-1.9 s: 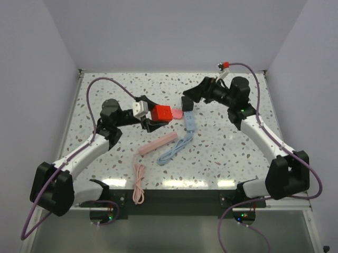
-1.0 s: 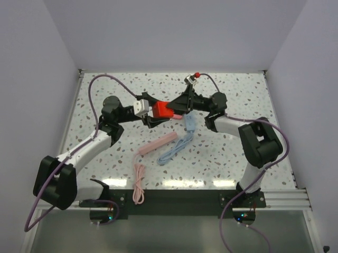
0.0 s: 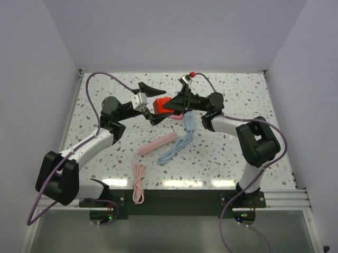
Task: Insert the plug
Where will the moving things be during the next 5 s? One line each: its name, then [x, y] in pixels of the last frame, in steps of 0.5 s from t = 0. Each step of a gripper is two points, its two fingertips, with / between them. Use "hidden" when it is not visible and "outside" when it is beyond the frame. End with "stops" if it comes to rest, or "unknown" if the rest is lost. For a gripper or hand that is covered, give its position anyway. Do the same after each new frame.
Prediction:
red cube plug adapter: [164, 106] [168, 99] [167, 98] [167, 98] [169, 98] [170, 101] [175, 103] [176, 106] [176, 107] [178, 109] [179, 108]
robot's left gripper: [166, 92]/[172, 113] [158, 97]/[167, 114] [162, 98]/[168, 109] [170, 100]/[173, 108] [169, 100]/[173, 108] [165, 101]/[171, 109] [170, 102]/[176, 112] [172, 105]/[178, 116] [172, 105]/[178, 116] [171, 106]/[177, 117] [174, 105]/[180, 116]
robot's right gripper: [163, 106]/[160, 110] [168, 98]/[166, 97] [167, 99]/[166, 94] [167, 102]/[166, 95] [170, 103]/[175, 94] [179, 100]/[190, 94] [172, 105]/[184, 98] [173, 106]/[184, 100] [174, 108]/[184, 104] [176, 109]/[183, 106] [179, 107]/[185, 107]

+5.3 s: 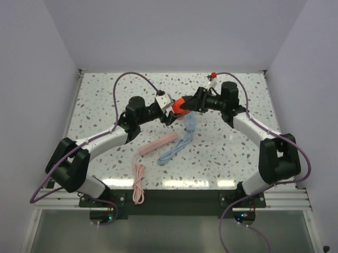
red cube plug adapter: [180, 106] [183, 104] [185, 102] [186, 102] [186, 102] [188, 105] [190, 108] [189, 110] stops
robot's left gripper: [176, 101]/[183, 114] [178, 101]/[186, 119] [177, 99]/[185, 117] [178, 93]/[186, 111] [184, 98]/[189, 110] [187, 102]/[191, 114] [190, 104]/[192, 115] [189, 105]/[192, 115] stops
robot's right gripper: [181, 106]/[186, 107] [186, 102]/[191, 105] [188, 100]/[191, 102] [188, 101]/[191, 102] [187, 101]/[191, 103] [187, 103]/[194, 106] [194, 104]/[204, 107] [202, 103]/[213, 106] [195, 111]/[207, 113] [189, 111]/[202, 112] [189, 111]/[203, 112]

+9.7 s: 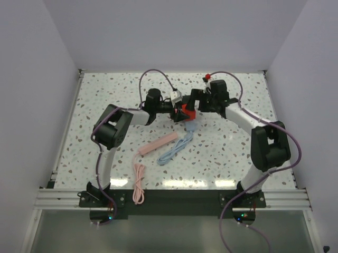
robot's left gripper: [187, 108]/[190, 117] [188, 107]/[191, 116] [186, 108]/[191, 119] [179, 106]/[185, 117] [178, 101]/[185, 107] [177, 104]/[183, 108] [180, 103]/[186, 107] [182, 104]/[187, 107] [182, 105]/[186, 108] [181, 109]/[186, 111] [182, 108]/[187, 111]

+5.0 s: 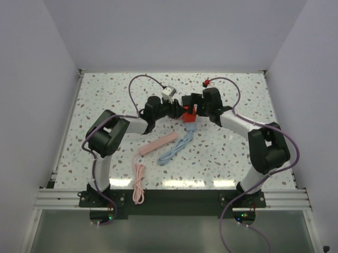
red cube plug adapter: [189, 114] [188, 114] [189, 114] hidden hidden [189, 109] [188, 106] [188, 103] [188, 103] hidden [188, 103]
small pink plug adapter: [176, 114] [176, 114] [176, 114] [176, 114] [176, 114] hidden hidden hidden [176, 114] [172, 112] [169, 121]
black cube adapter: [187, 103] [187, 103] [187, 103] hidden [187, 102] [187, 100] [187, 96] [186, 93] stops
blue power strip: [189, 117] [189, 117] [189, 117] [189, 117] [189, 117] [189, 115] [189, 111] [188, 108] stops
robot's left gripper: [182, 108]/[187, 111] [173, 111]/[185, 118] [157, 106]/[172, 113] [128, 100]/[146, 102] [128, 103]/[145, 105] [128, 103]/[146, 105] [128, 103]/[146, 105] [129, 104]/[146, 107] [132, 105]/[149, 108] [143, 106]/[156, 111] [158, 112]/[165, 118]
robot's right gripper: [188, 110]/[204, 111] [187, 111]/[204, 110] [191, 115]/[208, 113] [169, 128]/[184, 124] [166, 128]/[182, 126] [168, 125]/[184, 123] [167, 120]/[183, 119] [170, 115]/[182, 115] [172, 118]/[183, 116] [171, 119]/[181, 110] [168, 129]/[175, 117]

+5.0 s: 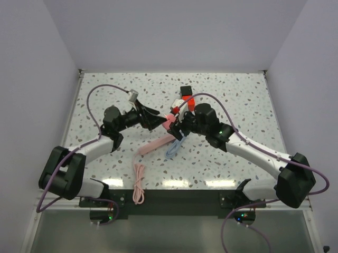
small pink plug adapter: [169, 122] [170, 123] [172, 123] [170, 141] [170, 145] [170, 145] [169, 145] [169, 145] [167, 145] [164, 142] [167, 140]
pink power strip: [158, 143] [158, 143] [158, 143] [157, 143] [157, 143] [157, 143] [157, 143] [157, 143] [155, 141] [151, 138] [151, 138]
robot's left gripper: [160, 112]/[166, 119] [169, 119]/[173, 124] [173, 121]/[174, 123] [168, 106]/[168, 106] [161, 102]/[161, 102] [151, 99]/[161, 104] [150, 99]/[159, 104] stops
robot's right gripper: [168, 130]/[175, 118] [168, 132]/[174, 120] [170, 130]/[177, 117] [175, 118]/[189, 104] [175, 121]/[190, 114] [173, 141]/[186, 140] [167, 144]/[179, 143] [165, 145]/[177, 143] [164, 145]/[172, 144] [165, 143]/[167, 143] [171, 136]/[173, 136]

